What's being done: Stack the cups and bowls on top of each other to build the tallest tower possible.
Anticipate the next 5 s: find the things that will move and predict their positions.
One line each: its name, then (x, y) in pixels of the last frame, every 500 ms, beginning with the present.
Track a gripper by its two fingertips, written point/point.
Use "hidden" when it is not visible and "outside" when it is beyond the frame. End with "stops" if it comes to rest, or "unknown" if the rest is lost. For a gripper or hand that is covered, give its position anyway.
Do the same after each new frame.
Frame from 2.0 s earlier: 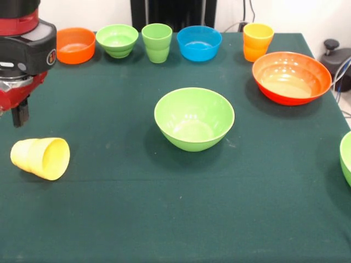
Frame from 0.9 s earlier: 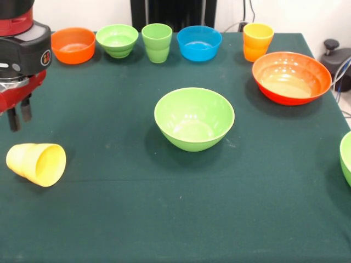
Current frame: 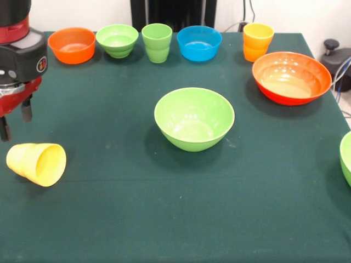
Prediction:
robot gripper: (5, 140)/(27, 121) (6, 162)/(26, 142) (4, 168)/(23, 147) (4, 168)/(23, 147) (4, 168)/(23, 146) (4, 164)/(24, 142) (2, 154)/(22, 134) (3, 151)/(24, 130) (10, 153)/(31, 132) (14, 156)/(32, 136) (5, 155)/(23, 135)

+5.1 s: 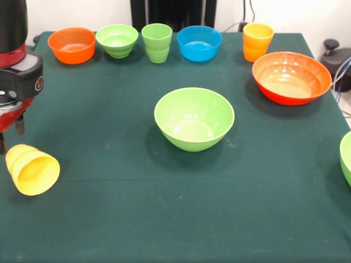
yellow plastic cup: (32, 169) (31, 171) (25, 176) (26, 176) stops
robot gripper: (3, 155)/(20, 135) (2, 159)/(19, 139) (0, 173)/(13, 152) (0, 166)/(8, 148) outside outside outside outside (0, 167)/(0, 152) (0, 182)/(10, 166) (0, 193)/(21, 177)

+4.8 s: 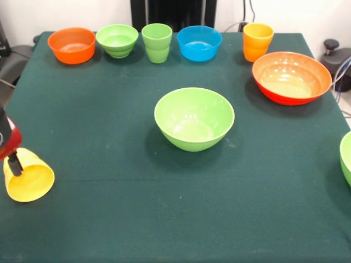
robot gripper: (0, 191)/(19, 175) (0, 199)/(27, 183) (0, 192)/(29, 176) (0, 177)/(20, 162) (0, 156)/(4, 142) outside (0, 147)/(12, 135) (0, 153)/(18, 141) (0, 169)/(29, 156) (3, 183)/(40, 169) (19, 184)/(57, 170)

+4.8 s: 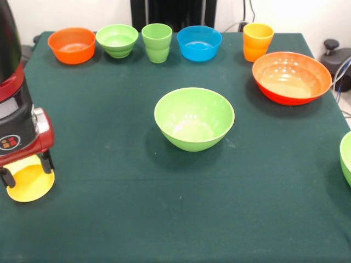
robot gripper: (11, 187)/(49, 173) (37, 177)/(76, 163) (45, 170)/(85, 155) (25, 164)/(65, 151) (13, 162)/(53, 150) (15, 162)/(55, 151) (16, 160)/(55, 149) (15, 156)/(53, 145) (13, 155)/(51, 145) (7, 155)/(46, 145) (5, 159)/(43, 150)

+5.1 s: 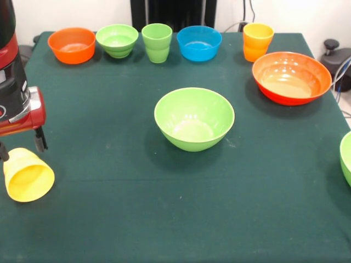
robot gripper: (4, 161)/(42, 151) (1, 163)/(37, 155) (0, 156)/(31, 147) (0, 156)/(30, 148) (0, 156)/(31, 148) (3, 157)/(36, 149) (2, 157)/(35, 149) (0, 157)/(33, 150) (6, 158)/(40, 151) (5, 156)/(38, 150) (4, 155)/(36, 149)

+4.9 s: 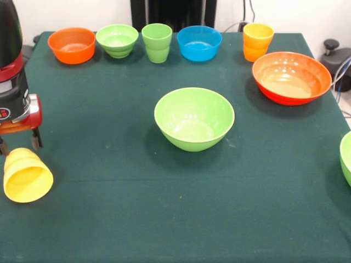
yellow plastic cup: (27, 176) (23, 178) (23, 178) (25, 181) (27, 187) (29, 189) (27, 197) (41, 199) (41, 201) (40, 204) (35, 215)
robot gripper: (5, 156)/(37, 149) (1, 153)/(33, 147) (0, 156)/(23, 150) (0, 160)/(20, 154) (0, 164)/(23, 157) (0, 168)/(26, 159) (0, 177)/(28, 167) (8, 182)/(43, 171) (16, 184)/(50, 173) (16, 190)/(51, 178) (10, 202)/(46, 189)

